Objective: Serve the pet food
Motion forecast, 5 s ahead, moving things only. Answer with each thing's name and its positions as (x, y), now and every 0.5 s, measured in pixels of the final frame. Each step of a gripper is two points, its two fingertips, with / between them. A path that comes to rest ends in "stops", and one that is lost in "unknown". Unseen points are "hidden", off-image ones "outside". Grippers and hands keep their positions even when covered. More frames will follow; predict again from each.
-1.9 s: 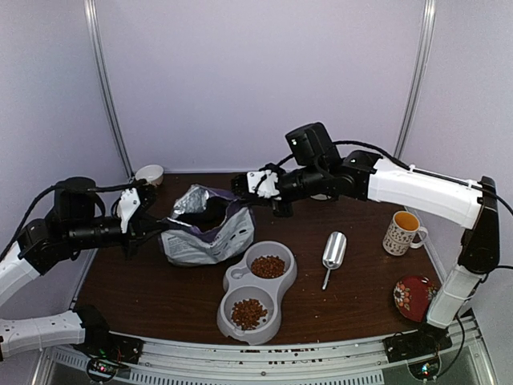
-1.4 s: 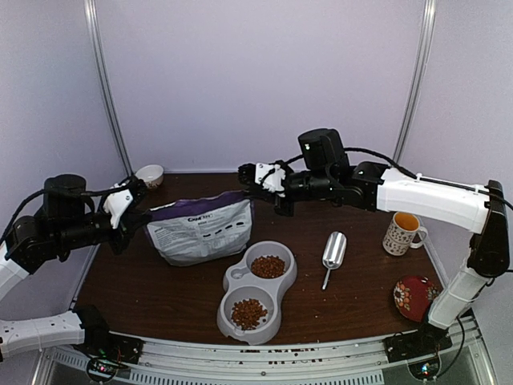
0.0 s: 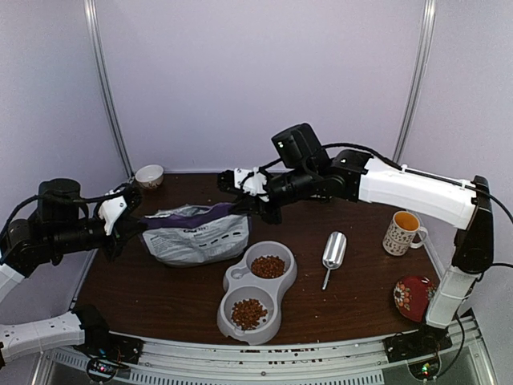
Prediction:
robot's left gripper: (145, 225)/(145, 225) (134, 203)/(149, 233) (154, 181)/(167, 211) (203, 196)/(210, 226) (215, 210)/(216, 212) (215, 209)/(215, 210) (204, 200)/(207, 211) (201, 203)/(207, 229) (202, 214)/(203, 215) (188, 219)/(188, 219) (188, 219)/(189, 221)
robot's right gripper: (231, 210)/(231, 209) (230, 210)/(230, 209) (231, 212)/(231, 212) (231, 212)/(231, 212) (231, 212)/(231, 211) (226, 213)/(227, 197) (219, 216)/(219, 202) (218, 211)/(218, 211) (217, 212)/(217, 211) (215, 223)/(215, 200) (202, 214)/(202, 210)

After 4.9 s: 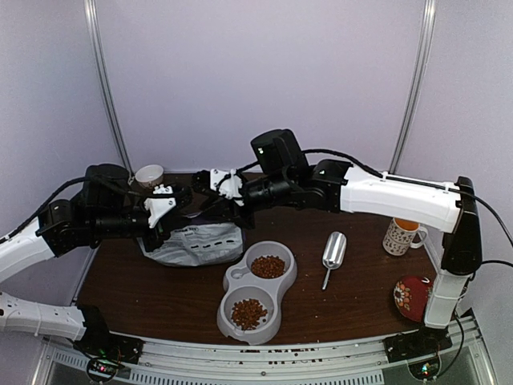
robot's left gripper: (188, 220)/(189, 220) (175, 216)/(179, 227) (179, 221)/(179, 221) (176, 220)/(178, 226) (164, 228)/(164, 229) (169, 227)/(169, 228) (170, 230)/(171, 233) (159, 231)/(162, 239) (161, 237)/(162, 237) (164, 244)/(165, 245) (172, 249)/(172, 249)
robot's right gripper: (202, 215)/(202, 209) (203, 213)/(203, 212) (200, 226)/(200, 202) (196, 215)/(196, 214) (197, 218)/(197, 217) (198, 236)/(196, 208) (190, 223)/(190, 219) (191, 222)/(191, 221) (194, 234)/(192, 213) (204, 233)/(203, 227) (212, 238)/(212, 238)

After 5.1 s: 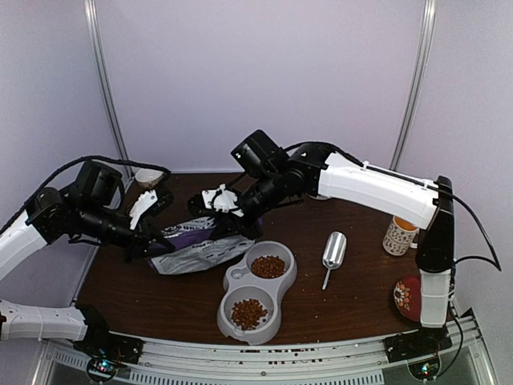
robot's left gripper: (173, 249)/(173, 249) (180, 250)/(180, 250) (177, 250)/(177, 250) (174, 252)/(174, 253) (171, 253)/(171, 253) (170, 254)/(170, 254) (169, 254)/(169, 254) (166, 256)/(166, 256) (166, 249)/(166, 250) (172, 244)/(172, 244) (167, 240)/(167, 240)
robot's right gripper: (212, 237)/(212, 237) (218, 235)/(218, 235) (212, 247)/(206, 224) (195, 245)/(192, 231) (192, 253)/(188, 238) (185, 247)/(184, 238) (181, 255)/(180, 238) (174, 250)/(174, 250) (192, 256)/(189, 235) (200, 235)/(200, 234) (242, 222)/(240, 210)

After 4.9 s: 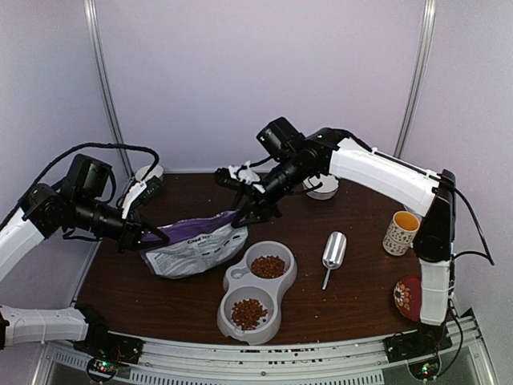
purple and white pet food bag: (196, 245) (194, 245) (193, 246) (194, 246) (195, 246) (198, 248) (198, 244) (200, 245) (201, 248) (193, 246) (169, 240)
robot's left gripper: (167, 240)/(168, 241) (165, 241)/(165, 241) (162, 244)/(162, 244) (162, 244)/(162, 244) (163, 245)/(163, 245) (164, 256)/(166, 260) (161, 206)/(167, 229) (199, 218)/(206, 232) (207, 236)/(207, 236) (205, 242)/(205, 242) (162, 225)/(162, 225)
robot's right gripper: (234, 227)/(231, 216) (245, 230)/(242, 215) (238, 234)/(235, 220) (233, 222)/(232, 219) (233, 213)/(233, 213) (241, 217)/(241, 217) (236, 211)/(236, 211) (239, 213)/(239, 213) (241, 214)/(241, 214) (242, 199)/(242, 186) (243, 175)/(253, 158)

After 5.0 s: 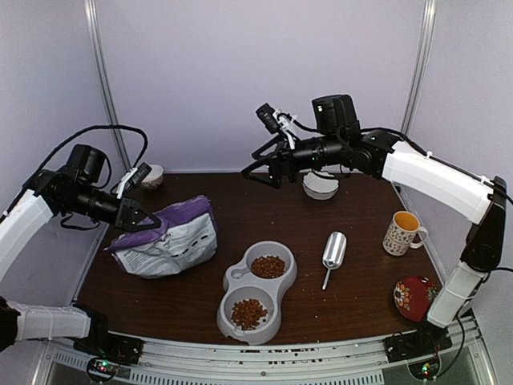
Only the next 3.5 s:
purple and white pet food bag: (167, 239) (148, 230) (138, 222) (134, 220) (131, 219) (138, 225) (156, 245) (169, 255)
robot's left gripper: (160, 224)/(160, 224) (138, 215)/(139, 215) (125, 202)/(125, 202) (117, 197)/(117, 196) (110, 198)/(117, 194) (97, 192)/(114, 184) (88, 175)/(107, 166) (80, 178)/(106, 169)
robot's right gripper: (244, 174)/(254, 156) (249, 174)/(263, 162) (247, 179)/(262, 171) (246, 181)/(261, 174) (246, 184)/(263, 176) (252, 178)/(274, 168) (279, 156)/(307, 149) (311, 160)/(344, 154)

